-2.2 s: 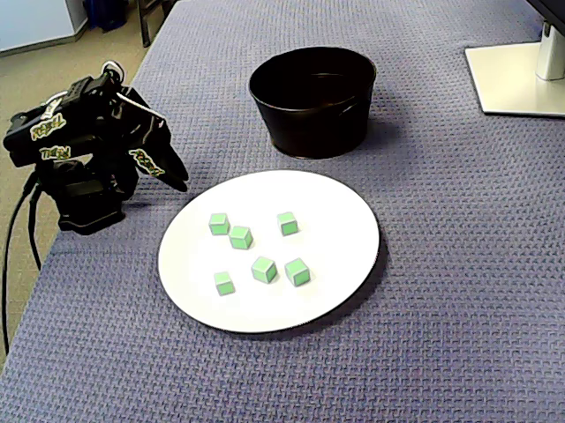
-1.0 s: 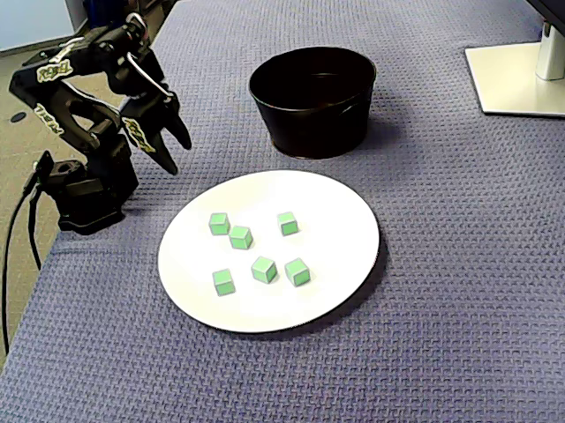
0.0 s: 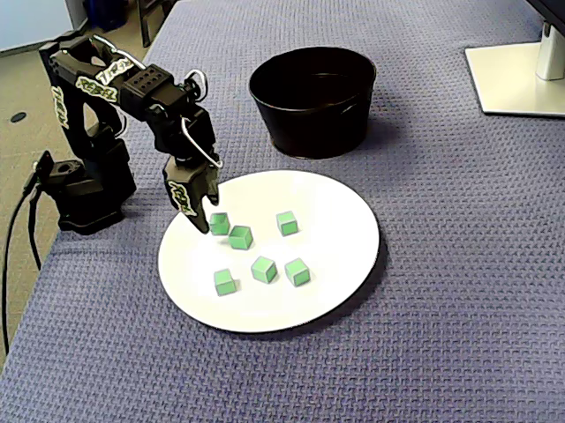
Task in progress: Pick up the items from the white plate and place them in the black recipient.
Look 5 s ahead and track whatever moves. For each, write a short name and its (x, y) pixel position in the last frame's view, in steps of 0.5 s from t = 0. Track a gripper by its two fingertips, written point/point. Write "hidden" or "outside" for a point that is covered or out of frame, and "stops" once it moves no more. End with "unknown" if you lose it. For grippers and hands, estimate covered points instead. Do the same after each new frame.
green cube: (219, 224) (219, 225) (222, 202) (245, 92) (287, 29) hidden hidden hidden hidden hidden hidden
gripper: (209, 239)/(219, 224) (216, 245)/(222, 235) (220, 239)/(221, 237) (244, 75)/(246, 72) (296, 63)/(298, 61) (296, 93)/(313, 73) (261, 93)/(280, 69) (221, 190)/(239, 168) (229, 238)/(247, 215) (236, 261)/(252, 240) (241, 271)/(249, 260)

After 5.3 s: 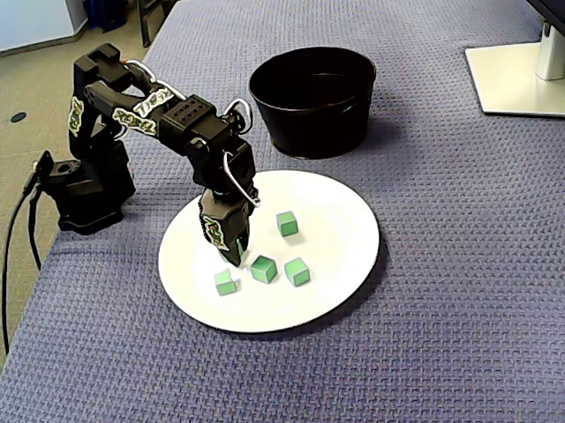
green cube: (237, 248) (235, 191) (277, 54) (300, 43) hidden hidden hidden hidden hidden hidden hidden
green cube: (287, 224) (287, 224) (287, 224) (287, 224) (287, 224) (287, 224) (287, 224) (287, 224) (284, 217) (292, 182) (288, 25)
gripper: (239, 269)/(241, 267) (226, 220)/(228, 218) (286, 49)/(288, 46) (310, 74)/(312, 71) (294, 86)/(304, 63) (290, 190)/(295, 166) (292, 234)/(296, 207) (297, 249)/(301, 226) (296, 245)/(297, 242) (295, 199)/(297, 196) (289, 14)/(291, 11)

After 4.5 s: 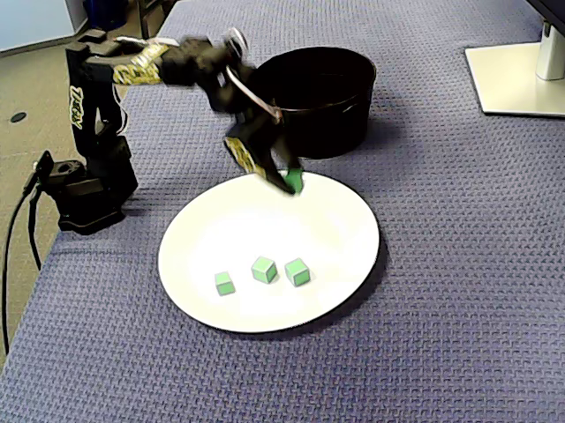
green cube: (292, 182) (288, 25) (294, 61) (313, 87) (328, 108) stops
green cube: (224, 282) (224, 282) (224, 282) (224, 282) (224, 282) (224, 282) (224, 282) (223, 291) (239, 249) (268, 171) (296, 94)
gripper: (295, 199)/(297, 196) (289, 14)/(291, 11) (294, 70)/(301, 59) (264, 59)/(285, 23) (199, 264)/(222, 232) (219, 311)/(243, 273) (224, 314)/(239, 290) (224, 315)/(226, 312) (233, 254)/(237, 252) (311, 9)/(312, 5) (303, 83)/(304, 80)

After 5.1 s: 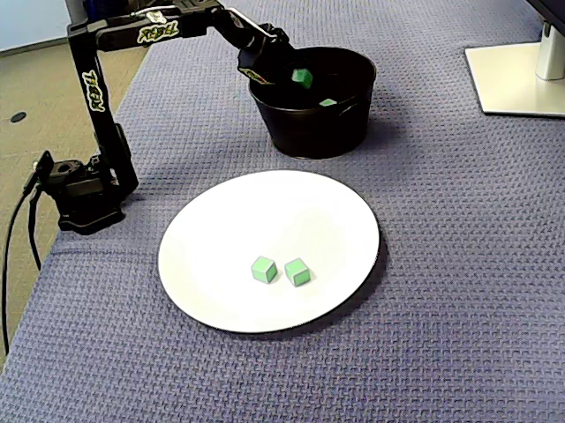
green cube: (302, 78) (319, 113) stops
green cube: (264, 270) (264, 270) (264, 270) (264, 271) (265, 272) (265, 272) (262, 281) (251, 252) (270, 123) (293, 43) hidden
gripper: (305, 87)/(307, 82) (278, 90)/(297, 66) (245, 226)/(276, 203) (253, 270)/(281, 247) (250, 292)/(278, 267) (256, 301)/(280, 277) (260, 305)/(271, 294) (245, 290)/(248, 288) (282, 87)/(285, 84) (298, 54)/(299, 52) (303, 89)/(316, 70)

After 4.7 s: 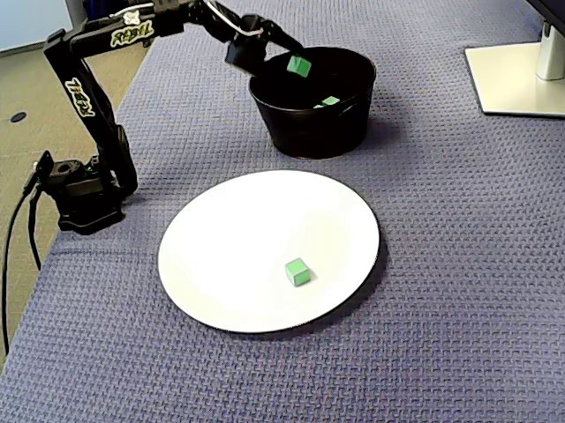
green cube: (298, 272) (298, 272) (298, 272) (298, 272) (298, 272) (297, 274) (285, 282) (289, 223) (293, 165) (298, 106) (284, 114)
gripper: (303, 78)/(305, 75) (301, 81)/(326, 48) (279, 179)/(320, 156) (263, 260)/(302, 242) (277, 282)/(312, 264) (279, 296)/(299, 286) (277, 294)/(281, 292) (293, 81)/(295, 78) (299, 37)/(300, 34) (300, 81)/(308, 61) (259, 17)/outside

